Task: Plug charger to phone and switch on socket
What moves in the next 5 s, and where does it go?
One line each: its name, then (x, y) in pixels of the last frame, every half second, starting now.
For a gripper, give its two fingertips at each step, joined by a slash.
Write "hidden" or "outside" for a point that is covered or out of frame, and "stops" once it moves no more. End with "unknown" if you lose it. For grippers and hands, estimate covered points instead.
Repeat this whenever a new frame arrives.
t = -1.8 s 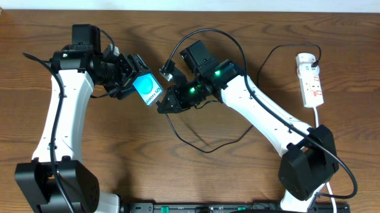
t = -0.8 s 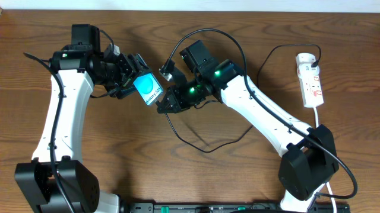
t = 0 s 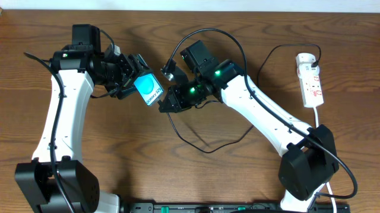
robot's right gripper: (161, 110)/(161, 110) (161, 110)/(161, 110) (160, 109)/(160, 109) (159, 109)/(159, 109) (159, 109)/(159, 109) (159, 108)/(159, 108) (159, 107)/(159, 107) (158, 105)/(158, 105) stops

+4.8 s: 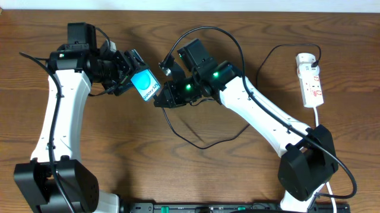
blue-screen smartphone: (141, 79) (142, 83) (143, 83) (141, 86) (135, 89) (133, 95) (136, 105) (138, 112) (137, 112) (138, 116) (138, 117)
black charger cable: (246, 128) (246, 129) (246, 129) (246, 129) (246, 128) (247, 129) (249, 133) (250, 136) stops
robot's left gripper: (135, 83)/(147, 69) (136, 86)/(149, 72) (137, 86)/(149, 72) (135, 86)/(148, 72) (126, 92)/(141, 78) (120, 97)/(135, 84) (122, 111)/(136, 99) (131, 116)/(145, 105) (128, 116)/(143, 105) (129, 118)/(144, 107) (130, 121)/(144, 110)
robot's right gripper: (156, 103)/(156, 103) (155, 100)/(157, 99) (154, 99)/(158, 99) (148, 100)/(165, 97) (154, 97)/(178, 94) (174, 90)/(199, 89) (181, 90)/(207, 89) (185, 93)/(212, 92) stops

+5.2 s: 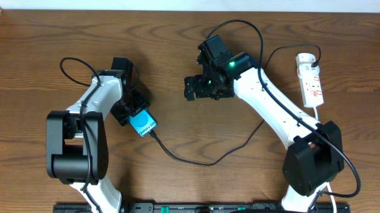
robot's left gripper: (130, 122)/(144, 111) (130, 124)/(144, 113) (130, 124)/(144, 113) (128, 125)/(146, 111) (128, 125)/(147, 110) (124, 111)/(144, 96) (113, 104)/(135, 87) (107, 108)/(130, 91) stops
robot's right gripper: (186, 94)/(213, 93) (186, 95)/(213, 93) (186, 95)/(213, 93) (186, 95)/(213, 93) (187, 95)/(214, 94) (188, 96)/(215, 94) (213, 90)/(240, 93) (264, 72)/(288, 85) (316, 73)/(336, 90) (334, 69)/(342, 87) (333, 56)/(340, 75)

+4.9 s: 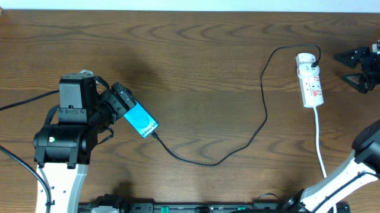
robot's right gripper: (335, 57)/(342, 76) (321, 58)/(329, 75) (321, 57)/(333, 73) (311, 57)/(324, 73) (309, 60)/(323, 76) (305, 64)/(318, 79) (304, 63)/(316, 77) stops

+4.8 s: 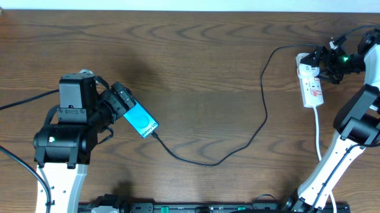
robot's right gripper: (301, 62)/(314, 76) (302, 64)/(316, 79) (304, 65)/(318, 79) (299, 64)/(314, 78) (299, 64)/(315, 78) (299, 65)/(314, 78) (299, 65)/(314, 79) (299, 66)/(314, 79) (301, 66)/(315, 81) (308, 70)/(323, 85) (306, 68)/(321, 81)

